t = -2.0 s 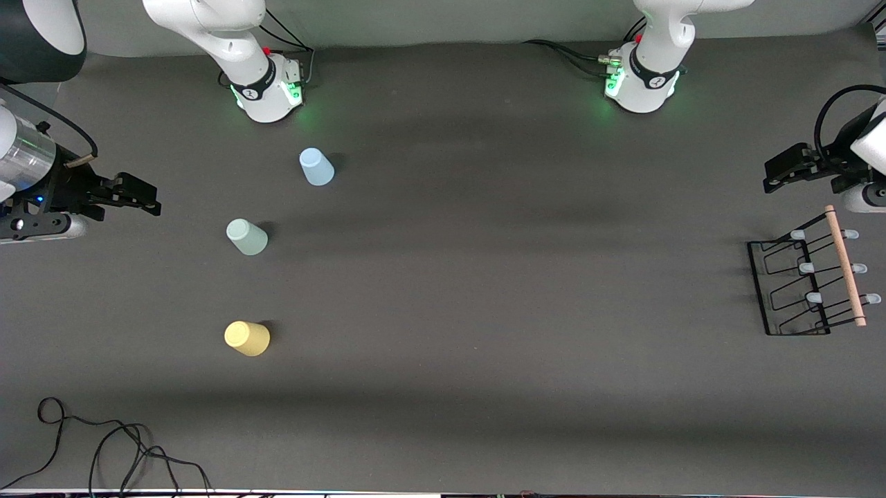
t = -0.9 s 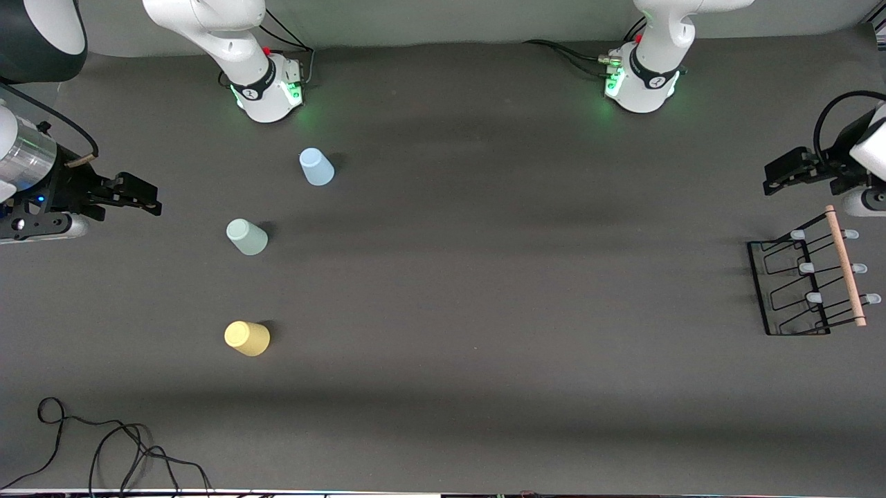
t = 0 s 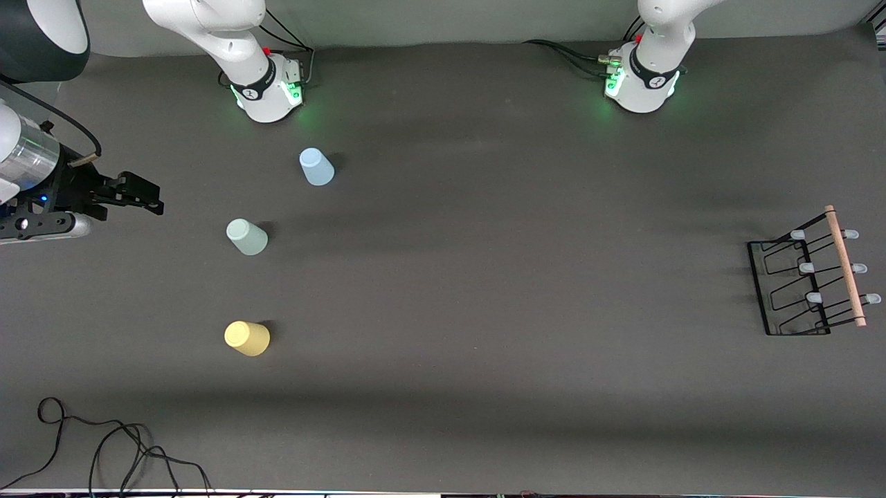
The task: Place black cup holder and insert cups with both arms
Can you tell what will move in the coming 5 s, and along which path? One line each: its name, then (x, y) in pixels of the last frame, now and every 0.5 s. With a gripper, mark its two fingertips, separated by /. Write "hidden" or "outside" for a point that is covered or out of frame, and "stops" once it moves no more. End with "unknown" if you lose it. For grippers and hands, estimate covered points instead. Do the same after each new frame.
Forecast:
black wire cup holder with wooden handle: (813, 275) (813, 275) (813, 275) (813, 275) (816, 273) (838, 261) (846, 249) (708, 253) (547, 250) (448, 249) (421, 248)
robot's left gripper: outside (855, 232)/outside (818, 260)/(865, 264) (820, 266)/(854, 268) (838, 265)/(846, 266) (875, 249)/(883, 249) outside (705, 236)/(715, 236) (518, 214)/(526, 213) (432, 217)/(439, 217) (409, 223)/(416, 223)
robot's right gripper: (108, 215)/(159, 210) (108, 215)/(160, 210) (108, 215)/(160, 210) (108, 215)/(160, 210) (108, 215)/(160, 210) (108, 215)/(160, 210) (108, 215)/(160, 210) (108, 215)/(160, 210) (108, 215)/(159, 210) (95, 224)/(144, 218) (126, 240)/(170, 236)

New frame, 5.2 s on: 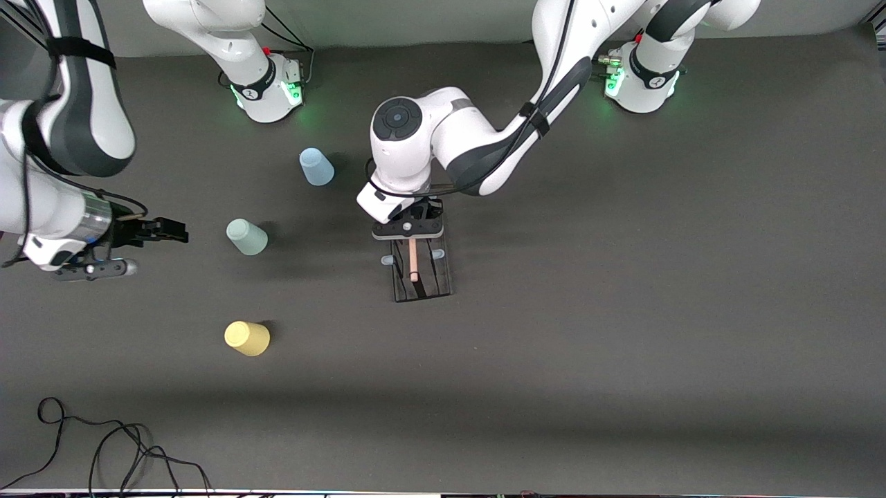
pale green cup: (246, 237) (247, 237) (249, 237) (251, 237) (251, 237) (246, 239) (303, 231) (341, 222) (367, 216) (385, 212) (385, 212)
robot's left gripper: (407, 226)/(414, 226) (399, 229)/(420, 228) (418, 217)/(466, 215) (567, 196)/(620, 196) (696, 193)/(752, 193) (762, 198)/(819, 198) stops
robot's right gripper: (143, 241)/(184, 238) (181, 239)/(218, 236) (204, 231)/(238, 229) (229, 230)/(262, 227) (237, 232)/(262, 230) (217, 236)/(242, 233) (282, 222)/(311, 221) (352, 192)/(380, 190) (366, 191)/(393, 188) (355, 199)/(392, 197) (309, 227)/(350, 227)

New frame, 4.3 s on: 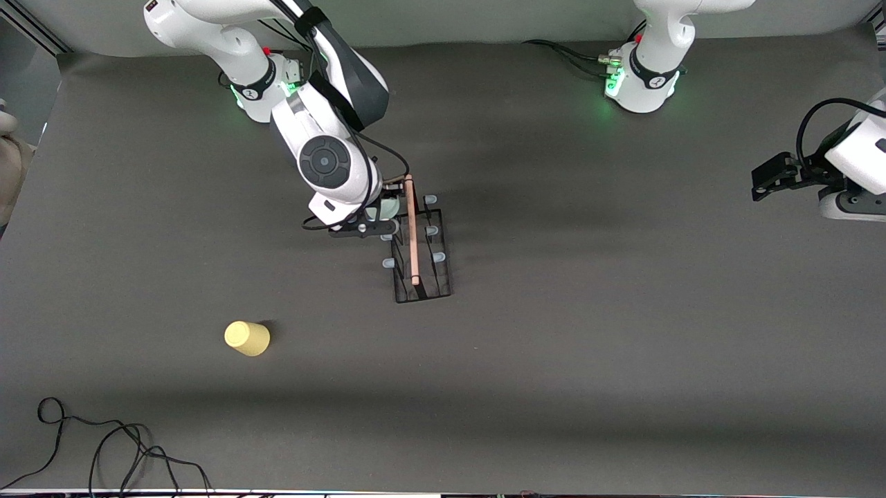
yellow cup: (246, 338) (246, 338) (246, 338) (247, 338) (248, 338) (255, 334) (307, 306) (360, 278) (381, 267) (392, 264) (393, 270)
robot's right gripper: (363, 197)/(392, 195) (336, 211)/(377, 212) (241, 264)/(283, 266) (188, 300)/(228, 303) (204, 327)/(243, 331) (230, 337)/(258, 338) (248, 319)/(274, 319) (339, 277)/(368, 277) (364, 261)/(393, 264) (360, 262)/(396, 265) (283, 277)/(325, 278)

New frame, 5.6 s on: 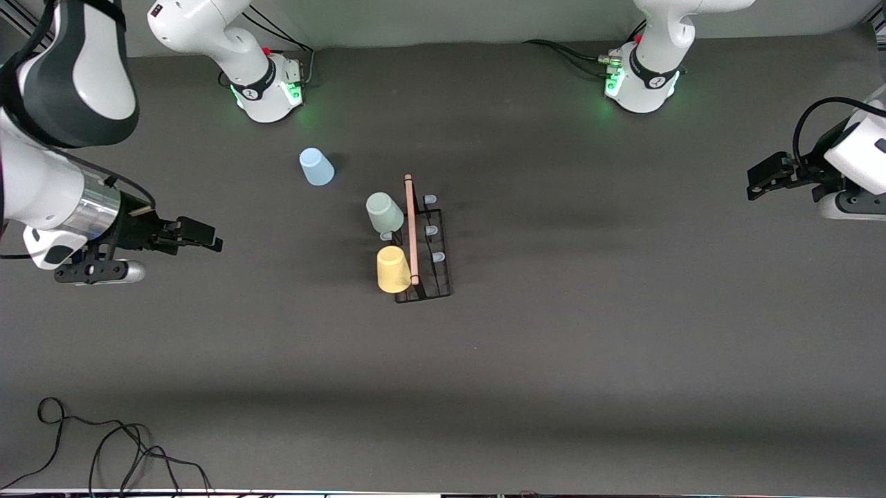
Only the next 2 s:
robot's right gripper: (178, 249)/(219, 246) (189, 247)/(236, 244) (134, 249)/(180, 252) (132, 230)/(178, 231) (114, 231)/(161, 234)

